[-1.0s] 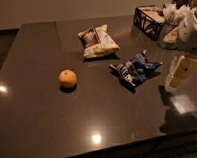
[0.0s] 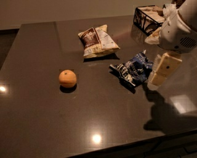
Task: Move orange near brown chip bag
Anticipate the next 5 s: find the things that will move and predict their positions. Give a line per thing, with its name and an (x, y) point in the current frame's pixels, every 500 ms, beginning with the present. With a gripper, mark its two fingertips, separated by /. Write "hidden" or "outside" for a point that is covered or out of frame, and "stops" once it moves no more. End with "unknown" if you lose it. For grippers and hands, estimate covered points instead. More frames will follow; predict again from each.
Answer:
orange: (68, 79) (68, 79) (68, 79) (68, 79) (68, 79) (68, 79) (68, 79) (75, 70) (83, 60) (91, 58) (96, 60)
robot gripper: (152, 88)/(146, 41) (129, 88)/(127, 44) (106, 87)/(109, 47) (87, 89)/(92, 52) (75, 95)/(77, 59) (71, 93)/(73, 65) (67, 91)/(69, 71) (74, 80)/(76, 63) (81, 69)/(83, 54) (88, 65)/(91, 51) (93, 66)/(96, 53)

